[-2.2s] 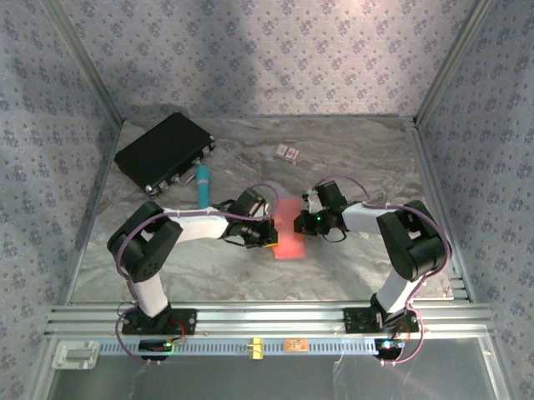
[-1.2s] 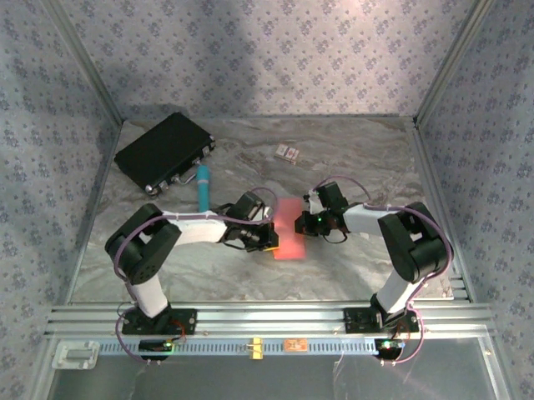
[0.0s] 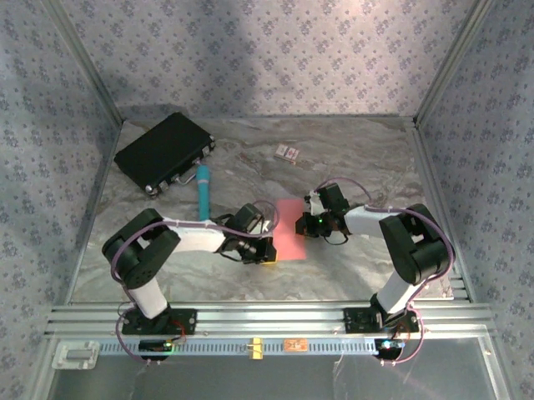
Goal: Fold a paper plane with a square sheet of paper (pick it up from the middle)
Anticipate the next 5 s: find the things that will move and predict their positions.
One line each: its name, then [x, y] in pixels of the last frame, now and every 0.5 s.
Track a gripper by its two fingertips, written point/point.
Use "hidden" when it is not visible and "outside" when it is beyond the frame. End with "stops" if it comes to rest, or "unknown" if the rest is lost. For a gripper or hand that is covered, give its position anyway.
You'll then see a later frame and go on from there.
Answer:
robot's left gripper: [275, 261]/[276, 261] [272, 232]/[272, 232] [277, 222]/[277, 222] [275, 226]/[275, 226] [278, 217]/[278, 216] [276, 218]/[276, 218] [278, 210]/[278, 210] [276, 210]/[276, 210] [274, 206]/[274, 206] [271, 202]/[271, 202] [265, 197]/[265, 197]

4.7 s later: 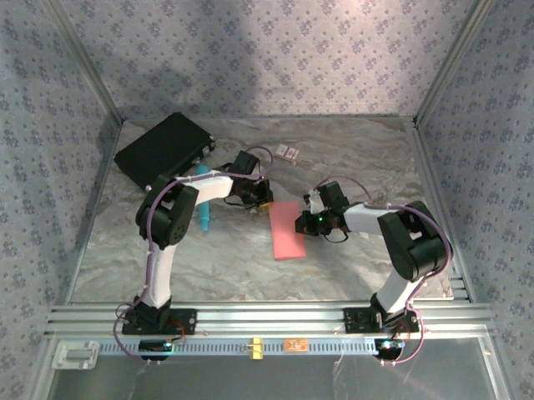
robot's left gripper: [271, 202]/[271, 202] [265, 195]/[265, 195] [273, 210]/[274, 210] [281, 213]/[281, 213] [280, 220]/[280, 220] [280, 220]/[281, 220] [281, 220]/[281, 220] [282, 221]/[282, 221] [283, 220]/[283, 220] [277, 217]/[290, 214] [259, 210]/[276, 210]
robot's right gripper: [295, 230]/[296, 230] [295, 230]/[295, 230] [319, 212]/[328, 215] [310, 240]/[318, 243] [301, 245]/[311, 250] [296, 246]/[306, 251] [293, 240]/[302, 246] [294, 234]/[300, 239] [294, 231]/[299, 235] [296, 231]/[297, 231] [295, 222]/[296, 223]

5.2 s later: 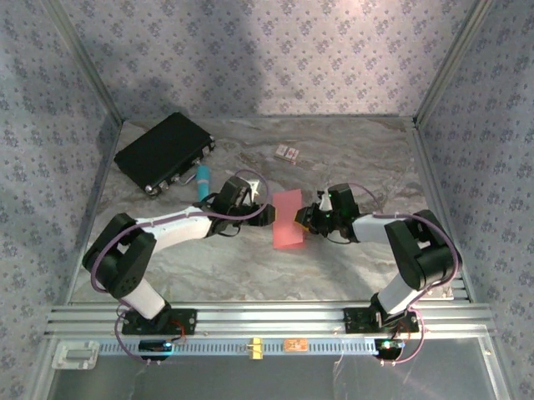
robot's left gripper: [259, 214]/[274, 214] [279, 232]/[295, 243] [287, 237]/[301, 254] [287, 234]/[300, 249] [291, 238]/[296, 244] [294, 241]/[294, 241] [294, 235]/[295, 236] stops
robot's right gripper: [294, 219]/[297, 222] [295, 221]/[297, 222] [295, 222]/[297, 223] [295, 222]/[297, 224] [296, 222]/[297, 224] [296, 222]/[298, 223] [309, 212]/[316, 218] [308, 226]/[309, 227] [301, 229]/[302, 230] stops

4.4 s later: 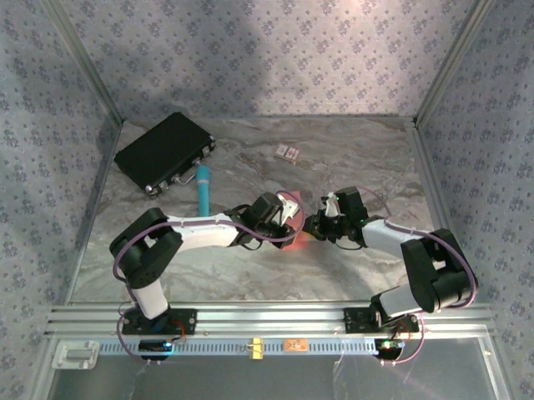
robot's left gripper: [292, 235]/[294, 236] [294, 236]/[294, 236] [294, 235]/[294, 235] [294, 234]/[294, 234] [289, 232]/[289, 232] [287, 232]/[287, 232] [287, 233]/[287, 233] [287, 232]/[287, 232] [285, 228]/[285, 228] stops

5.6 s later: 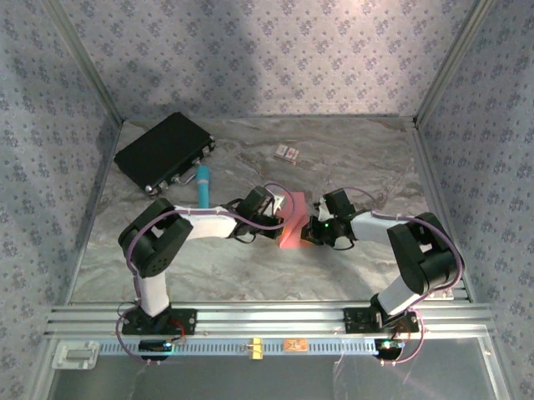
robot's right gripper: [301, 238]/[301, 238] [301, 238]/[301, 238] [301, 238]/[301, 238] [301, 238]/[302, 238] [301, 238]/[302, 238] [302, 238]/[302, 238] [302, 238]/[302, 238] [304, 228]/[306, 229] [301, 227]/[301, 227] [295, 226]/[295, 226] [298, 230]/[298, 230]

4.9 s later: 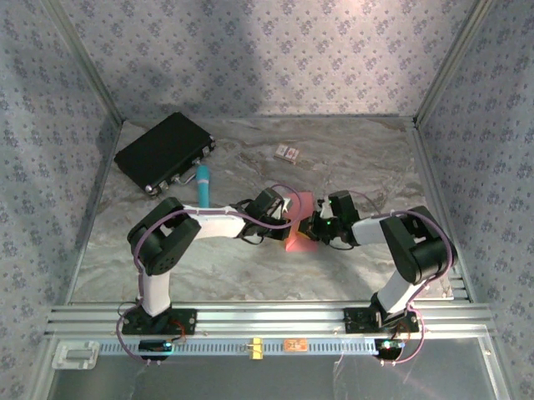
robot's right gripper: [297, 230]/[297, 230] [300, 224]/[301, 224] [303, 225]/[303, 225] [308, 222]/[308, 222] [315, 218]/[315, 219] [301, 222]/[301, 222] [298, 233]/[298, 233] [295, 235]/[295, 235] [297, 232]/[298, 232] [299, 227]/[299, 228] [300, 227]/[300, 227]

